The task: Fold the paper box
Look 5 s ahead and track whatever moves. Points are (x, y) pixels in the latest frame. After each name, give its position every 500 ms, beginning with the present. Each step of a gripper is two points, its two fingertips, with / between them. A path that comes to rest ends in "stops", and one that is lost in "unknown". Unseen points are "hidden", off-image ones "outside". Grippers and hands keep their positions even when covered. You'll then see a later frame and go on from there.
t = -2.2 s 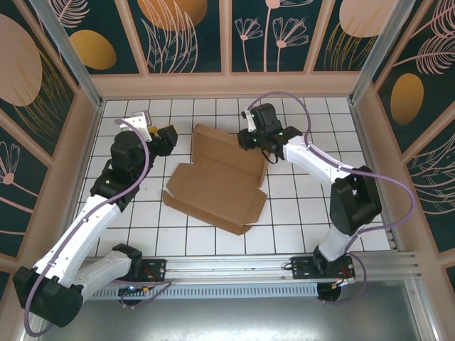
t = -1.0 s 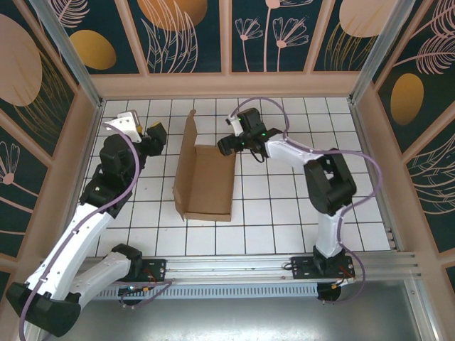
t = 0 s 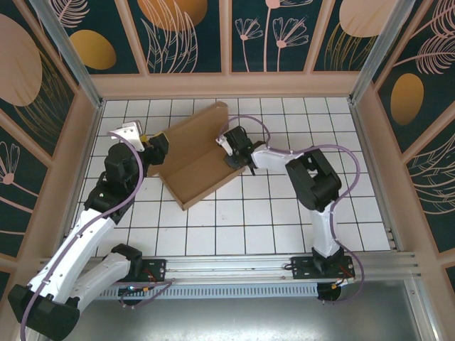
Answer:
brown cardboard box: (198, 156) (202, 159) (206, 162) (210, 166) (213, 162) (224, 162) (226, 163) (226, 163) (226, 163) (223, 156) (215, 161)
robot's left gripper: (145, 136)/(161, 133) (146, 138)/(162, 135) (152, 140)/(168, 138) (151, 139)/(166, 138) (149, 140)/(165, 138) (154, 147)/(172, 145) (159, 147)/(177, 151) (165, 149)/(180, 156) (171, 147)/(180, 152) (176, 144)/(176, 144) (175, 140)/(176, 140)
robot's right gripper: (232, 158)/(235, 155) (247, 170)/(255, 164) (242, 156)/(254, 150) (244, 162)/(245, 162) (250, 159)/(251, 158) (258, 167)/(275, 162) (249, 146)/(263, 137) (275, 131)/(288, 119) (268, 125)/(276, 115) (262, 128)/(262, 128) (257, 138)/(257, 138)

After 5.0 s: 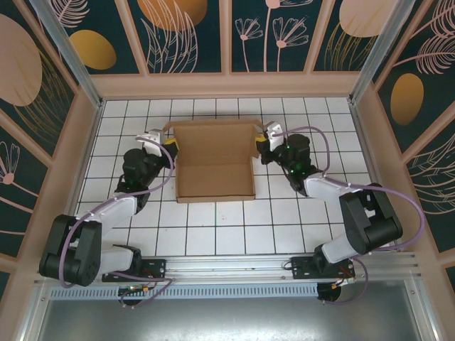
brown cardboard box: (215, 161) (218, 162) (217, 170) (215, 175) (212, 176) (209, 178) (207, 178) (209, 178) (210, 179) stops
robot's left gripper: (175, 140)/(176, 140) (178, 145)/(178, 145) (178, 156)/(178, 156) (176, 160)/(176, 160) (173, 171)/(173, 171) (171, 171)/(171, 171) (171, 172)/(171, 172) (172, 180)/(172, 180) (174, 180)/(175, 180) (177, 177)/(178, 177) (163, 173)/(170, 172)
robot's right gripper: (257, 138)/(257, 138) (255, 138)/(255, 138) (256, 146)/(256, 146) (254, 155)/(254, 155) (250, 162)/(250, 162) (245, 158)/(245, 158) (243, 162)/(243, 162) (241, 177)/(249, 176) (242, 185)/(257, 180) (254, 190)/(265, 183) (253, 160)/(254, 160)

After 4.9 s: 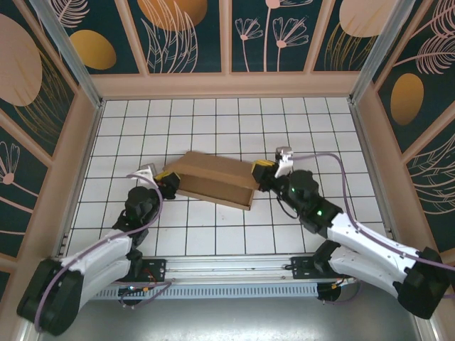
brown cardboard box: (213, 180) (214, 180) (221, 182) (226, 183) (226, 183) (226, 181) (226, 179) (225, 178) (225, 177) (224, 174) (223, 172)
robot's left gripper: (168, 172)/(175, 171) (158, 181)/(159, 180) (151, 159)/(161, 155) (178, 161)/(190, 160) (182, 175)/(191, 173) (185, 173)/(189, 172) (190, 167)/(191, 167) (181, 152)/(188, 150) (165, 150)/(172, 148) (167, 151)/(174, 150) (177, 157)/(186, 155)
robot's right gripper: (254, 163)/(257, 162) (242, 161)/(242, 161) (248, 179)/(253, 179) (257, 167)/(271, 169) (256, 179)/(266, 183) (260, 176)/(273, 183) (257, 175)/(269, 184) (245, 171)/(264, 168) (226, 197)/(232, 176) (225, 188)/(226, 181) (230, 166)/(238, 154)

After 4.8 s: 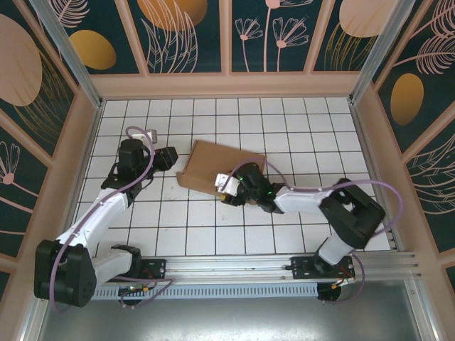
brown cardboard box: (223, 171) (225, 173) (227, 174) (223, 184) (220, 186) (218, 186) (217, 187) (217, 183) (219, 182) (220, 180) (221, 178)
robot's left gripper: (168, 152)/(176, 150) (194, 186)/(204, 179) (202, 184)/(211, 175) (197, 187)/(207, 178) (192, 190)/(203, 182) (191, 191)/(203, 183) (190, 190)/(203, 183) (188, 177)/(202, 171) (189, 191)/(202, 184) (197, 184)/(209, 177) (206, 181)/(212, 175)
robot's right gripper: (223, 194)/(227, 179) (235, 138)/(247, 131) (241, 153)/(256, 150) (243, 171)/(256, 172) (241, 176)/(251, 176) (237, 175)/(247, 176) (235, 178)/(244, 178) (234, 180)/(244, 179) (241, 177)/(245, 178) stops

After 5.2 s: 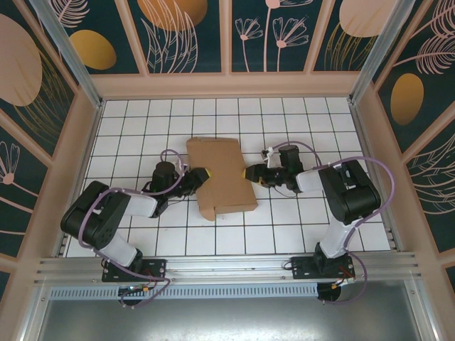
brown cardboard box: (221, 177) (214, 175) (208, 174) (201, 172) (199, 171) (202, 167) (209, 160) (213, 159) (217, 156) (221, 153) (220, 153)
robot's left gripper: (207, 178)/(211, 174) (200, 169)/(205, 164) (189, 174)/(196, 167) (186, 175)/(195, 168) (184, 175)/(193, 167) (187, 171)/(197, 162) (187, 152)/(201, 140) (193, 135)/(207, 129) (203, 130)/(215, 125) (210, 125)/(220, 120) (210, 125)/(220, 120)
robot's right gripper: (243, 175)/(250, 179) (244, 169)/(257, 169) (209, 186)/(221, 173) (194, 191)/(207, 177) (193, 195)/(206, 181) (201, 183)/(212, 174) (212, 171)/(221, 166) (221, 165)/(229, 161) (223, 163)/(231, 159) (245, 142)/(257, 142) (241, 157)/(249, 164)

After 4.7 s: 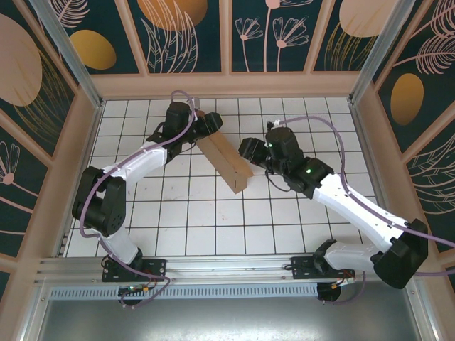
brown cardboard box: (222, 153) (219, 152) (218, 152) (219, 152) (219, 151) (218, 151) (215, 149) (213, 148) (213, 148) (216, 150) (218, 153)
robot's left gripper: (210, 125)/(220, 120) (210, 125)/(220, 119) (204, 125)/(214, 119) (195, 138)/(204, 128) (200, 129)/(209, 118) (201, 128)/(211, 117) (201, 127)/(213, 118) (170, 112)/(183, 102) (178, 125)/(188, 116) (177, 139)/(184, 129) (174, 141)/(184, 131)
robot's right gripper: (243, 145)/(252, 149) (240, 159)/(247, 166) (246, 147)/(253, 154) (245, 139)/(254, 144) (254, 126)/(269, 130) (229, 139)/(232, 138) (232, 140)/(235, 139) (232, 139)/(235, 139) (231, 139)/(234, 139) (233, 135)/(238, 134) (232, 140)/(242, 136)

